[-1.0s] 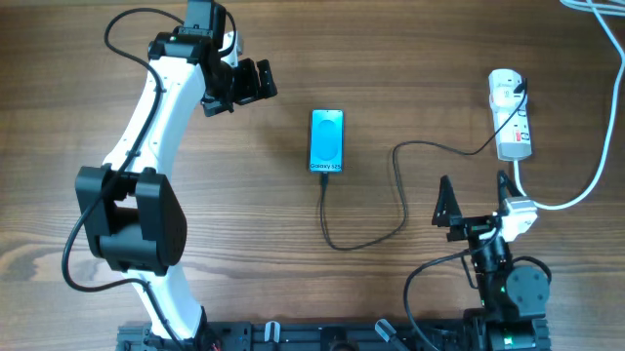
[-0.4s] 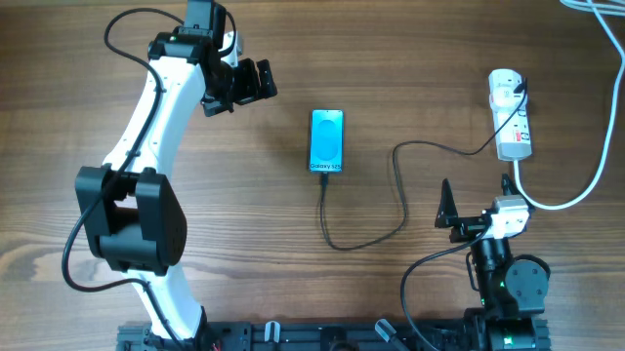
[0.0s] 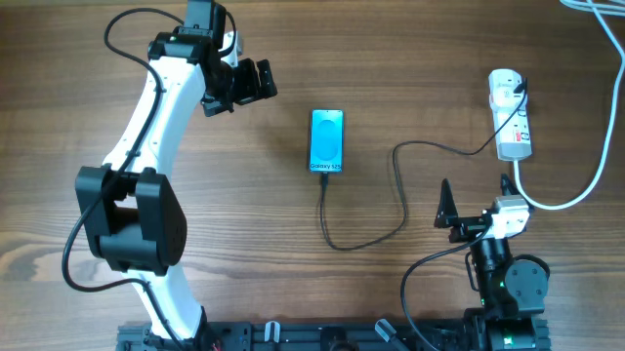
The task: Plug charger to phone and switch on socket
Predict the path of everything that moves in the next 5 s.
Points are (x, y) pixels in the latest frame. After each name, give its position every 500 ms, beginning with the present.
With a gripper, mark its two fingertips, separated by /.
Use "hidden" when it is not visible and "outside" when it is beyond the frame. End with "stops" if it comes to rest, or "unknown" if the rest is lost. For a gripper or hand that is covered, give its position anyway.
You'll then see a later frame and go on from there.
robot's left gripper: (234, 105)/(276, 92) (234, 105)/(276, 92) (233, 105)/(275, 92) (204, 121)/(253, 114) (183, 177)/(237, 181) (174, 187)/(227, 192) (157, 182)/(207, 178) (159, 188)/(211, 185) stops

